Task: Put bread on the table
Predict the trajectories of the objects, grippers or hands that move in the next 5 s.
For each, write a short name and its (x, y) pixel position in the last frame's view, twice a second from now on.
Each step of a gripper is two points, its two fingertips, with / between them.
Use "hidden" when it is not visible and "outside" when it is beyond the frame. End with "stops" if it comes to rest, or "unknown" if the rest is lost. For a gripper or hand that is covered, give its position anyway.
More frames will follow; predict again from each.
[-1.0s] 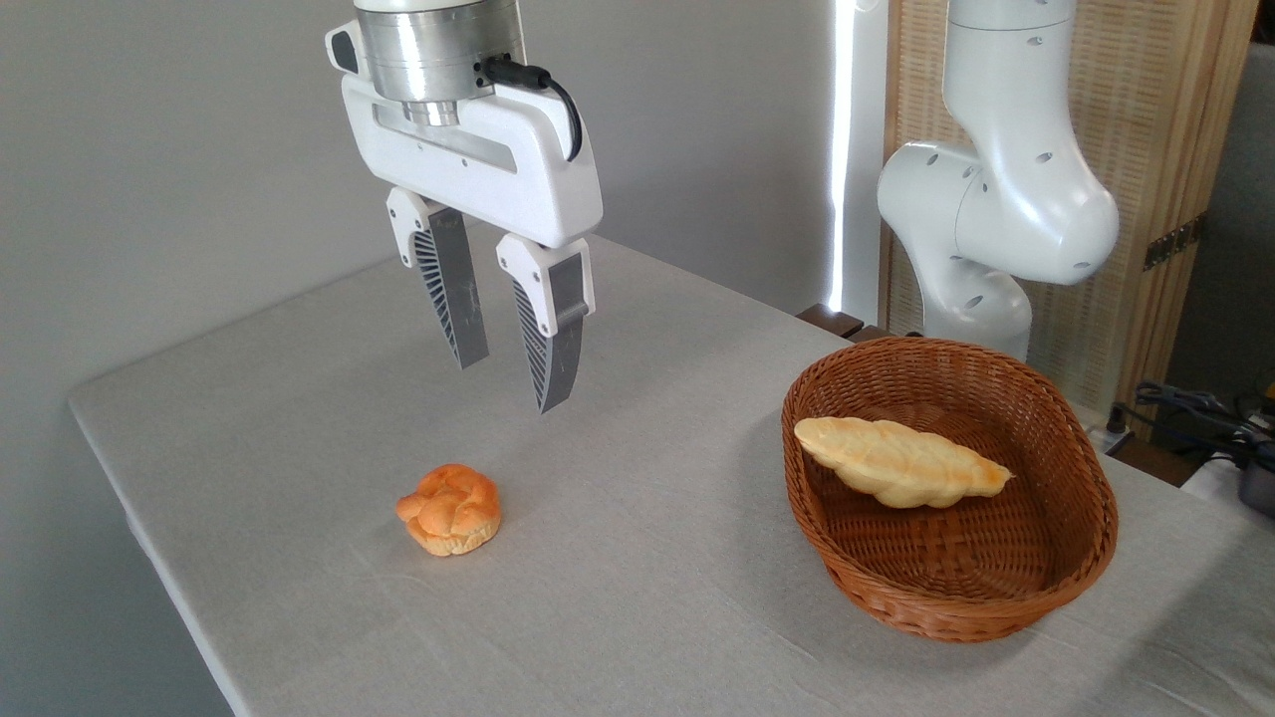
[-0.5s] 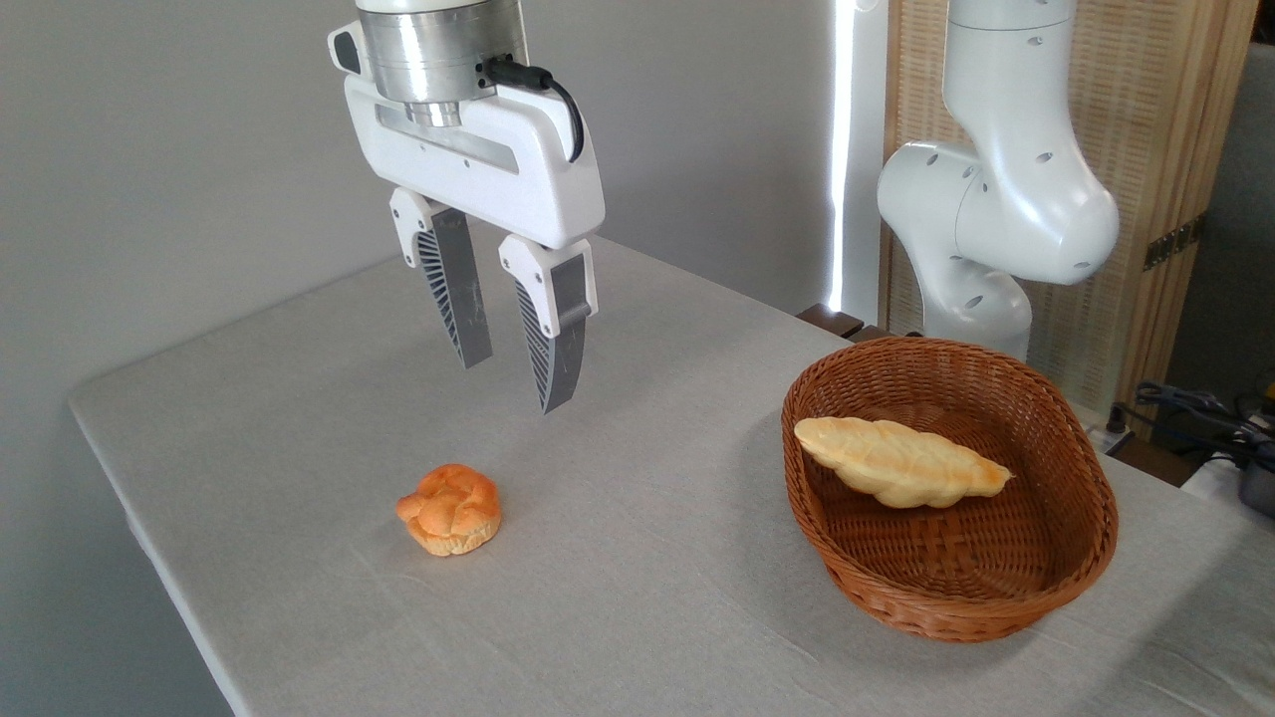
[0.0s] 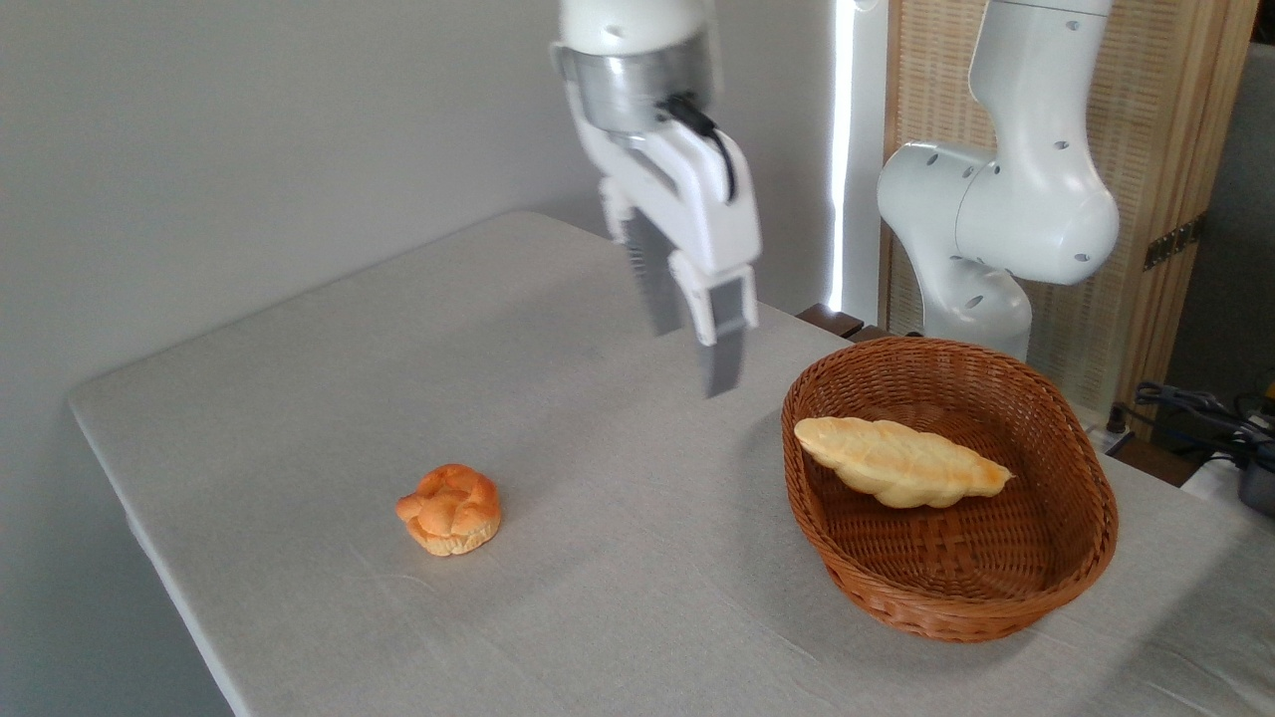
long pale bread loaf: (901, 462) (901, 462) (901, 462) (902, 459) (905, 453) (917, 428) (806, 372) (579, 374) (474, 408) (479, 440) (491, 520)
robot gripper: (669, 331)/(721, 392) (855, 382)/(857, 450) (863, 409)/(862, 482) (861, 432)/(857, 483) (861, 435)/(857, 473) (874, 402)/(870, 437) (766, 347)/(771, 378) (536, 354)/(561, 384) (428, 388)/(460, 418) (427, 385)/(467, 422) (423, 376)/(482, 431)

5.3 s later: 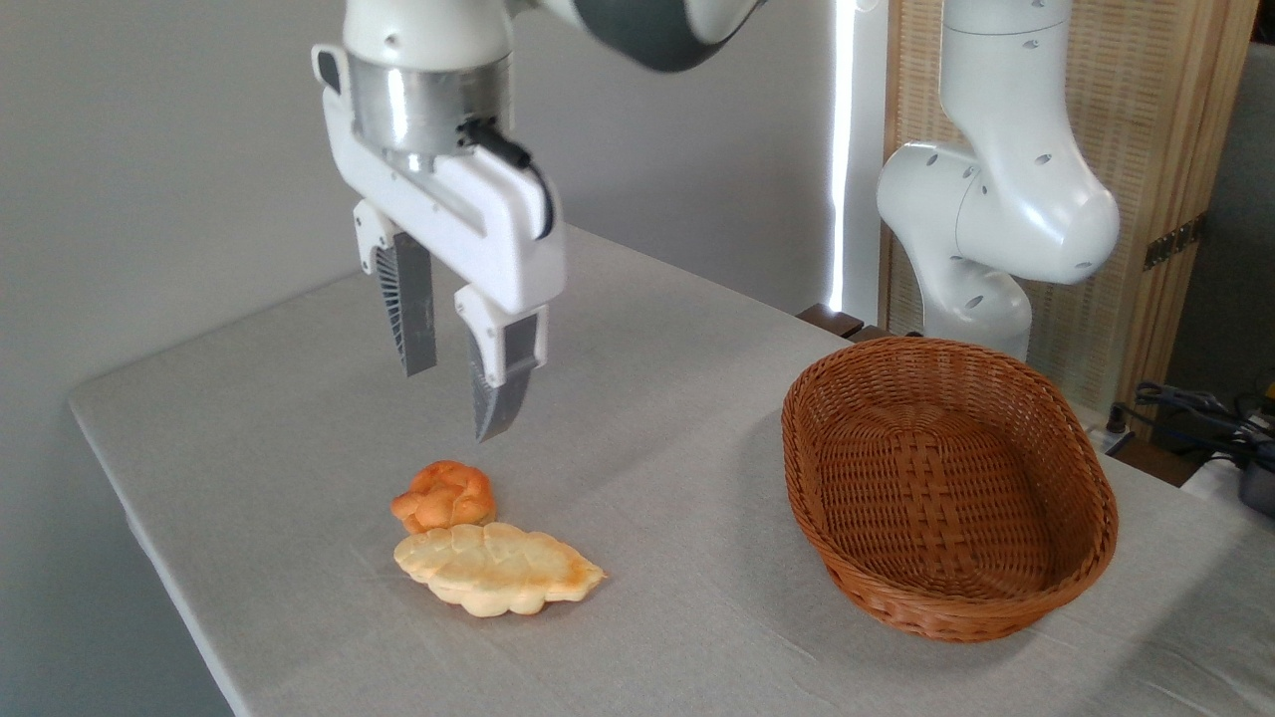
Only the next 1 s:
robot gripper: (420, 370)/(492, 436) (460, 349)/(536, 398) (460, 349)/(532, 396)

